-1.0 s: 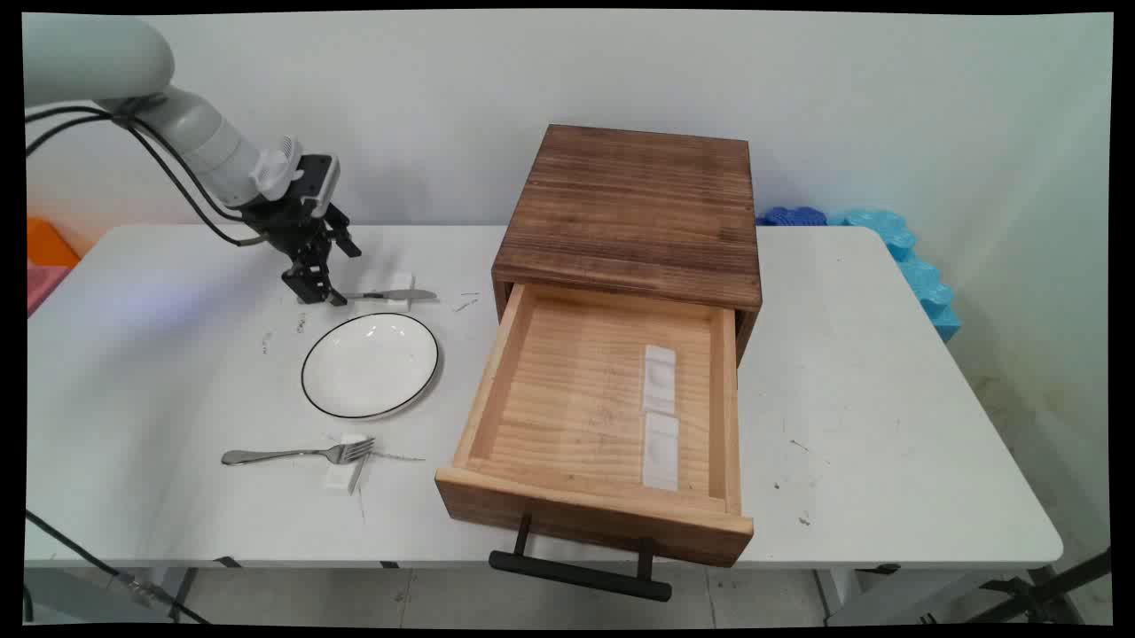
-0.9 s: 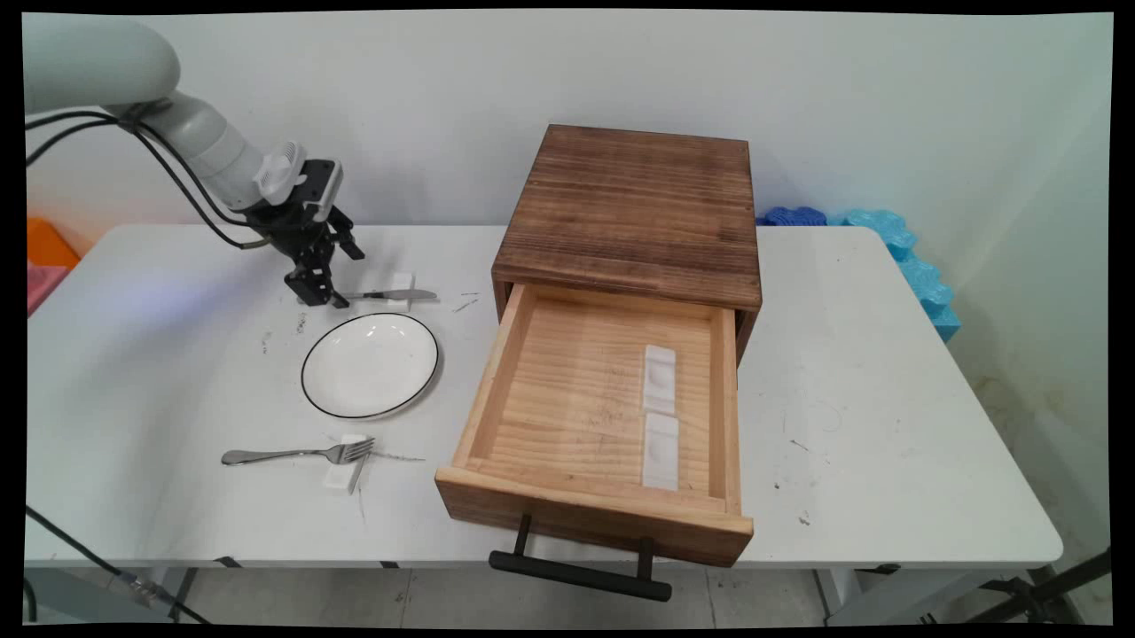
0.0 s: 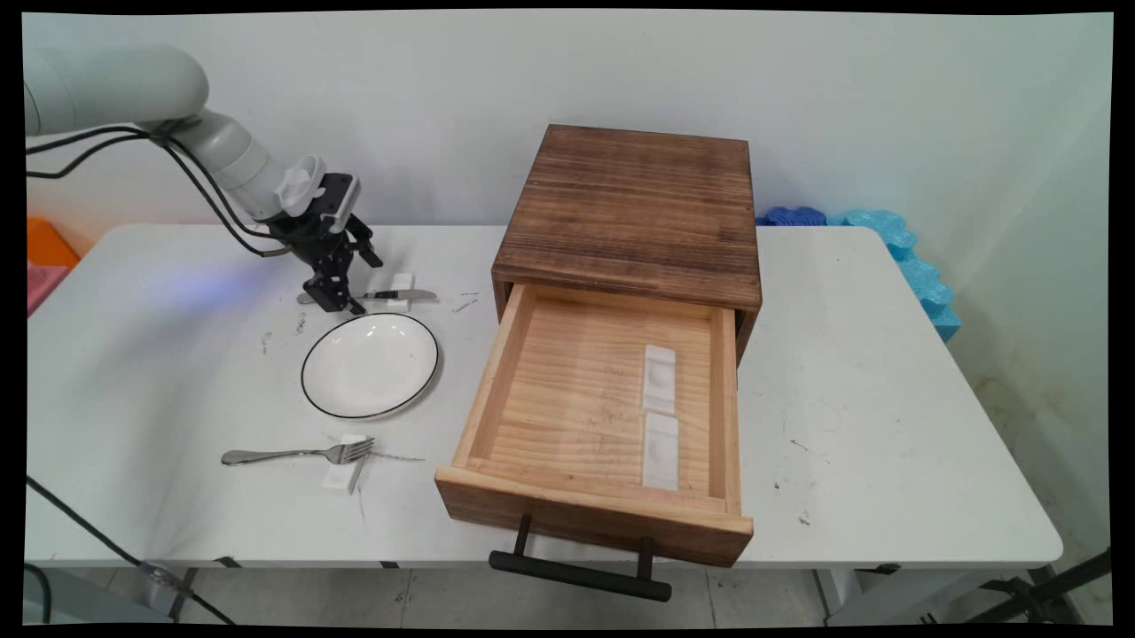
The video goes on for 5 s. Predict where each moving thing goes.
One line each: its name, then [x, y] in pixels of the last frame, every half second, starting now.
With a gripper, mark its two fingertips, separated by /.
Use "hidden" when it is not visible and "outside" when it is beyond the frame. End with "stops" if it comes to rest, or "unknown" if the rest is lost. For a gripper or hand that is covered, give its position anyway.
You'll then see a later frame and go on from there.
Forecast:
silver table knife: [367, 296] [367, 296] [366, 294] [362, 289] [358, 285] [357, 272] [379, 271] [403, 270] [436, 275] [521, 300] [583, 318]
robot gripper: [362, 314]/[380, 264] [362, 313]/[378, 267] [362, 308]/[373, 277] [362, 297]/[367, 288] [360, 292]/[365, 285] [358, 279]/[364, 272] [384, 278]/[389, 271] [411, 278]/[416, 270] [446, 284]/[452, 275] [517, 308]/[522, 300] [583, 326]/[587, 317]

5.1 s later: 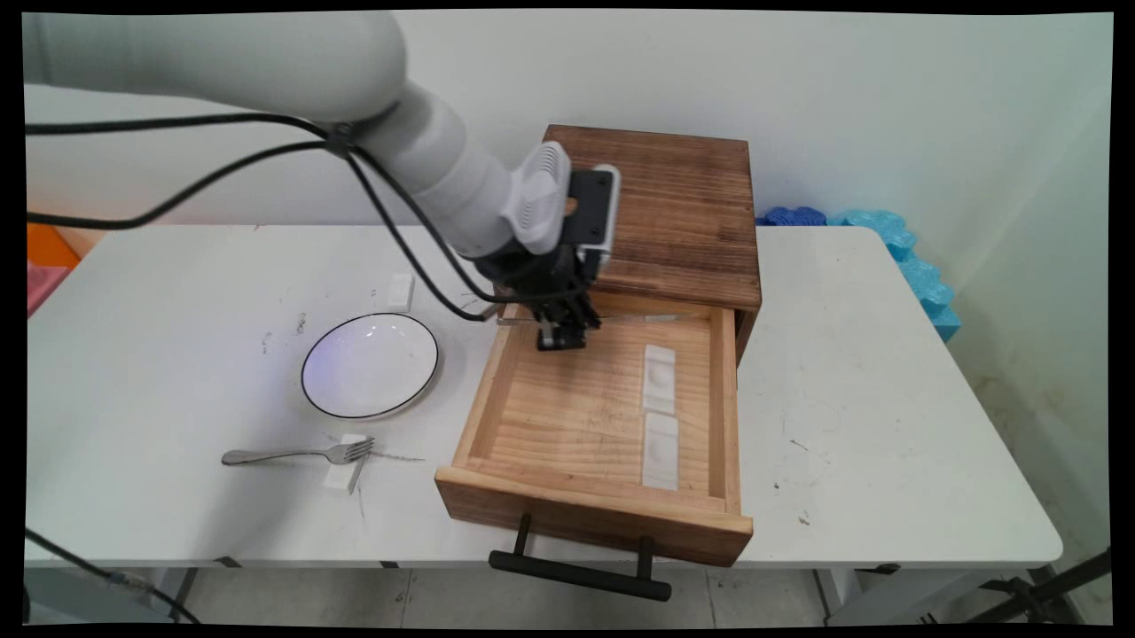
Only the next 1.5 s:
silver table knife: [591, 321] [617, 334] [627, 345] [635, 356]
robot gripper: [592, 328]/[596, 319] [617, 341]/[621, 332] [622, 353]/[625, 344] [625, 365]/[628, 356]

